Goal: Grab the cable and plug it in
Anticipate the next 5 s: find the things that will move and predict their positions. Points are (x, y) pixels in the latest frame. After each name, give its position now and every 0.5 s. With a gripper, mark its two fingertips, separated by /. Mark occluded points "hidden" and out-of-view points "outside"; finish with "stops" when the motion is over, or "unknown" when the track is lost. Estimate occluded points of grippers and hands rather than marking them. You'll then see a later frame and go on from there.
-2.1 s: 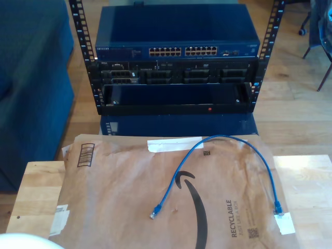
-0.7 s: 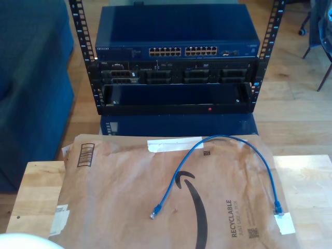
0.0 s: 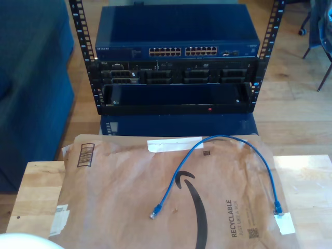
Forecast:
blue ethernet cable: (222, 164) (222, 164) (222, 164) (222, 164) (222, 164) (222, 164) (222, 164) (223, 162) (230, 154) (258, 140) (276, 131)
robot's left gripper: outside outside outside outside (13, 247)/(23, 215) outside/(27, 220) outside/(27, 220) outside/(27, 221) (19, 246)/(28, 214) (93, 188)/(98, 156) (132, 168)/(136, 136)
robot's right gripper: outside outside outside (302, 148)/(326, 178) (192, 162)/(217, 189) (161, 193)/(187, 213) (154, 195)/(171, 208) (157, 200)/(173, 211) (167, 183)/(169, 186) (213, 117)/(215, 122) (211, 87)/(211, 91)

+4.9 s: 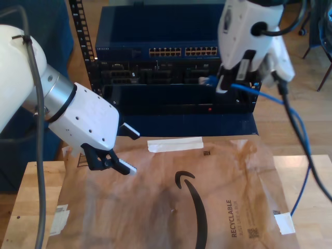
blue ethernet cable: (280, 130) (259, 135) (262, 140) (264, 139) (264, 129) (268, 124) (263, 124) (260, 123) (259, 122) (259, 122) (264, 120)
robot's left gripper: (130, 170)/(134, 138) (142, 140)/(146, 106) (170, 94)/(178, 58) (184, 90)/(196, 53) (187, 91)/(200, 56) (189, 92)/(198, 64) (175, 65)/(180, 37) (176, 69)/(181, 46) (179, 68)/(182, 53) (180, 66)/(182, 55) (182, 71)/(183, 67)
robot's right gripper: (224, 81)/(224, 85) (201, 90)/(202, 95) (208, 104)/(208, 109) (213, 94)/(212, 99) (213, 80)/(211, 85) (210, 71)/(209, 76) (207, 72)/(206, 77) (205, 67)/(203, 72) (204, 68)/(202, 73) stops

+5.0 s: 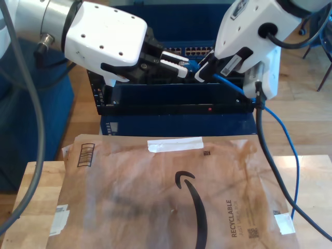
blue ethernet cable: (265, 119) (253, 117) (250, 124) (248, 124) (240, 122) (232, 122) (226, 125) (226, 126) (226, 127) (227, 127) (230, 126)
robot's left gripper: (182, 71)/(183, 66) (166, 54)/(166, 50) (166, 68)/(167, 66) (154, 66)/(156, 64) (142, 52)/(146, 51) (131, 42)/(136, 41) (130, 44)/(134, 43) (128, 47)/(133, 46) stops
robot's right gripper: (203, 69)/(201, 74) (212, 40)/(210, 83) (212, 12)/(221, 67) (211, 19)/(217, 84) outside/(189, 66) (153, 8)/(159, 78) (158, 2)/(160, 68) (153, 14)/(154, 63) (146, 24)/(147, 61) (145, 28)/(146, 53) (143, 33)/(143, 51)

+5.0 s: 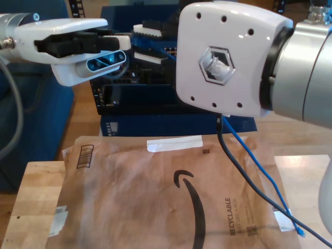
blue ethernet cable: (229, 126) (239, 127) (248, 129) (301, 147) (316, 165) (317, 168) (312, 161) (306, 155) (303, 152) (293, 158) (294, 160)
robot's left gripper: (127, 45)/(132, 44) (103, 42)/(136, 37) (86, 59)/(101, 55) (6, 158)/(21, 140) outside outside outside outside outside stops
robot's right gripper: (143, 32)/(144, 52) (141, 35)/(141, 44) (173, 40)/(173, 48) (237, 95)/(237, 100) (258, 133)/(258, 137) (258, 141)/(259, 146) (254, 135)/(254, 139) (253, 124)/(253, 128) (252, 112)/(252, 117) (233, 92)/(233, 97) (245, 86)/(244, 90)

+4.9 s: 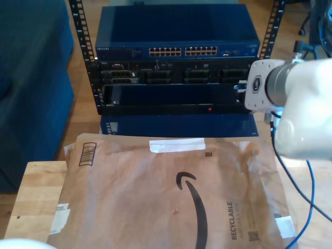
blue ethernet cable: (293, 158) (295, 166) (291, 164) (287, 159) (282, 155) (277, 150) (272, 147) (267, 145) (263, 142) (261, 138) (260, 137)
robot's right gripper: (246, 85)/(245, 90) (243, 98)/(243, 102) (238, 94)/(238, 99) (237, 75)/(236, 80) (234, 67)/(234, 72) (238, 68)/(237, 71) (230, 62)/(229, 65) (222, 60)/(221, 63) (221, 60)/(220, 63) (218, 56)/(218, 59) (215, 56)/(215, 59)

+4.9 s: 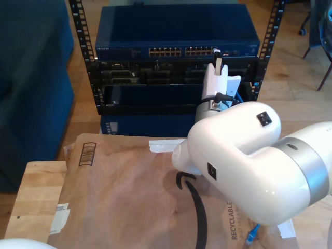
robot's right gripper: (216, 56)/(215, 59) (214, 54)/(214, 57) (215, 56)/(214, 59) (215, 54)/(214, 57) (213, 48)/(212, 51) (219, 53)/(217, 66) (238, 71)/(235, 90) (329, 62)/(322, 100) outside outside outside

